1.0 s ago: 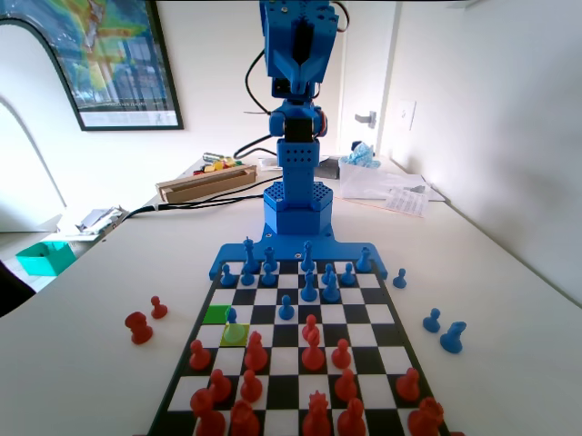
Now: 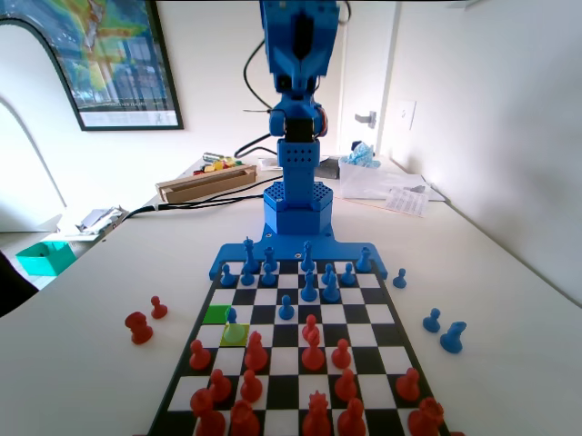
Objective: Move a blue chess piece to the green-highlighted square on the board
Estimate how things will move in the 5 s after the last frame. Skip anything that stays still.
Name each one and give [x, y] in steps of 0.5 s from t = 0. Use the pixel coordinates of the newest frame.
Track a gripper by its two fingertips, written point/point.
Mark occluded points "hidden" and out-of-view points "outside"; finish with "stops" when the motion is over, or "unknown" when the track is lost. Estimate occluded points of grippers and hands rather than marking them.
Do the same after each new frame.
blue chess pawn: [233, 326] [233, 326] [233, 326] [233, 326] [233, 326] [233, 326] [233, 326] [233, 326] [233, 326] [226, 305] [219, 292]
gripper: [291, 111]/[291, 111] [254, 144]/[254, 144] [193, 268]/[193, 268] [200, 318]/[208, 323] [215, 319]/[226, 325] [225, 326]/[237, 333] [231, 337]/[243, 343] [227, 338]/[234, 343] [227, 338]/[229, 339] [234, 316]/[237, 317] [209, 299]/[211, 300]

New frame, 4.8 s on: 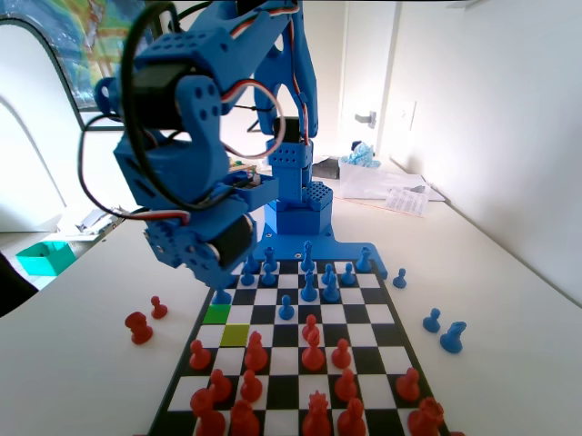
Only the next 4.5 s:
blue chess pawn: [220, 290] [218, 295] [216, 301] [215, 306] stops
gripper: [219, 300]/[222, 302] [207, 309]/[209, 310] [215, 311]/[217, 313] [217, 310]/[230, 317] [213, 286]/[226, 291] [226, 186]/[241, 188] [278, 113]/[279, 113] [295, 117]/[295, 117] [294, 108]/[296, 108] [293, 108]/[295, 109]

